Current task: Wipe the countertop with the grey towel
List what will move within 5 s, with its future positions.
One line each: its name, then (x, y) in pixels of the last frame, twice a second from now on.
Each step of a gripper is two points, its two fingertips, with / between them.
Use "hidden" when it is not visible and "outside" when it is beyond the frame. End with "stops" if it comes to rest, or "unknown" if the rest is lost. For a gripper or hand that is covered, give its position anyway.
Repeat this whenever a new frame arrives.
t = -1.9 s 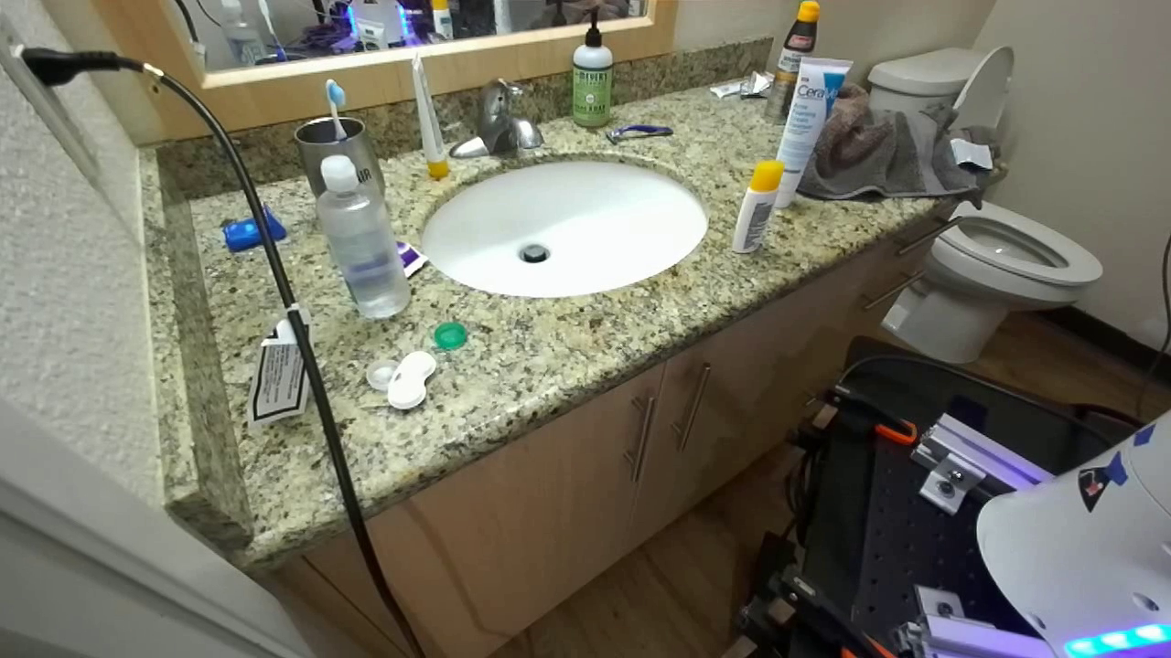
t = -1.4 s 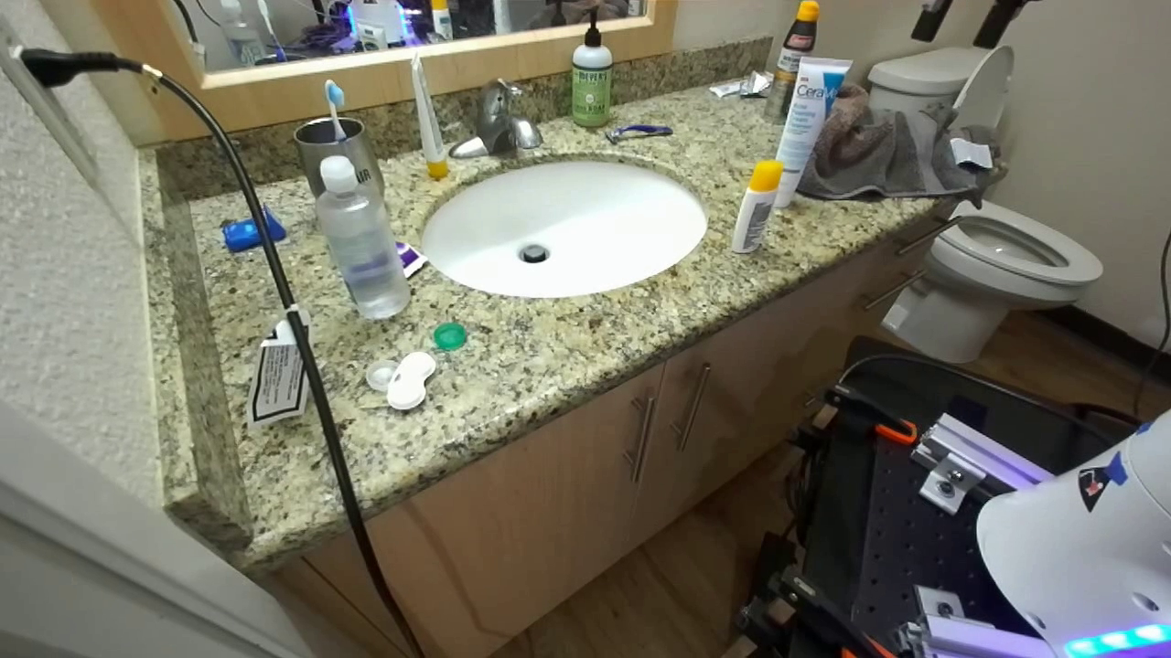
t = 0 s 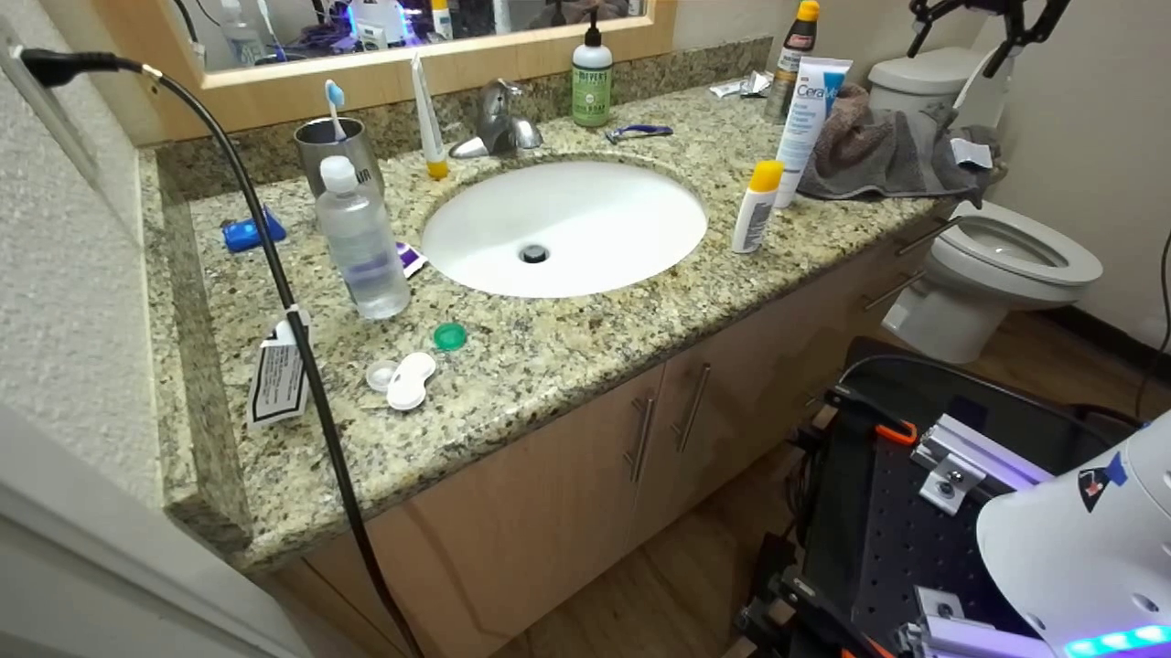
grey towel: (889, 152) (889, 152) (889, 152) (889, 152) (889, 153) (891, 154) (897, 158) (905, 161) (918, 161) stops
black two-finger gripper: (911, 57)/(988, 75) (892, 76)/(969, 89) (853, 85)/(921, 94) (848, 99)/(899, 106) (850, 114)/(882, 119) (852, 128)/(868, 132) (856, 137)/(871, 141) (862, 141)/(875, 145) (875, 125)/(887, 129) (887, 110)/(898, 113) (875, 109)/(886, 112)

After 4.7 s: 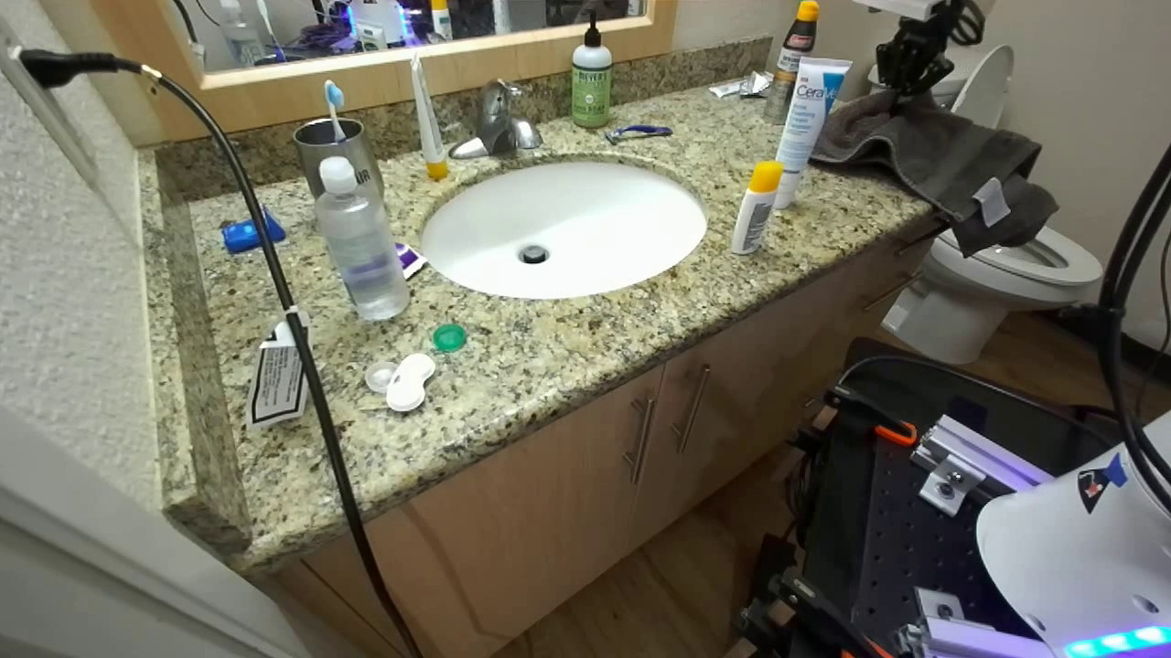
grey towel: (937, 161) (912, 163) (887, 164) (915, 169) (944, 174) (969, 178) (940, 164) (889, 148) (867, 149) (868, 157) (876, 164)
black two-finger gripper: (893, 102)/(904, 106) (859, 114)/(871, 118) (825, 126)/(838, 130) (871, 122)/(883, 125) (916, 117)/(928, 121) (955, 112)/(966, 115) (881, 105)/(892, 109) (810, 95)/(821, 98) (791, 102)/(802, 105) (801, 116)/(820, 121) (817, 115)/(856, 122)

